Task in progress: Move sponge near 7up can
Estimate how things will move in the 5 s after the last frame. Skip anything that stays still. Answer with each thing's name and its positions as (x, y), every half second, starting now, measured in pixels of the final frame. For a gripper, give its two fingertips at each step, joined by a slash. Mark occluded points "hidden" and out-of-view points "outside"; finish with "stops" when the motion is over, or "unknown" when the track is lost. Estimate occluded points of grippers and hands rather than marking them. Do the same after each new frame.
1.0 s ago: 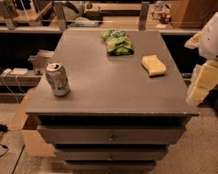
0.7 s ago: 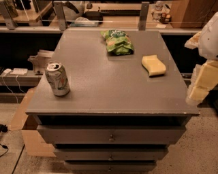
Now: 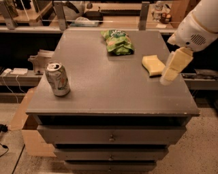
yellow sponge: (154, 66) (154, 66) (154, 66) (154, 66) (154, 66) (153, 66) (151, 68) (149, 70) (149, 70) (144, 60) (140, 51)
robot gripper: (165, 83)/(169, 41) (153, 76)/(166, 41) (150, 75)/(163, 42) (144, 74)/(160, 46) (141, 74)/(156, 49) (139, 74)/(153, 53) (140, 73)/(150, 59) (141, 73)/(147, 63) (141, 73)/(147, 63) (137, 63)/(142, 53) (133, 55)/(137, 42)

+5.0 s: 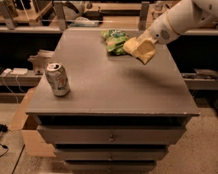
yellow sponge: (140, 51) (136, 51) (132, 56) (112, 67) (92, 79) (81, 81) (76, 82) (76, 82) (77, 82) (79, 86) (80, 86)
7up can: (57, 79) (57, 79) (57, 79) (57, 79) (57, 79) (56, 79) (53, 79) stops
robot gripper: (133, 55)/(137, 42) (130, 55)/(134, 42) (127, 62)/(130, 49) (109, 74)/(109, 59) (91, 86)/(87, 70) (81, 88)/(76, 72) (76, 89)/(71, 73) (76, 89)/(71, 73) (77, 90)/(72, 74) (79, 94)/(70, 68) (88, 94)/(73, 54)

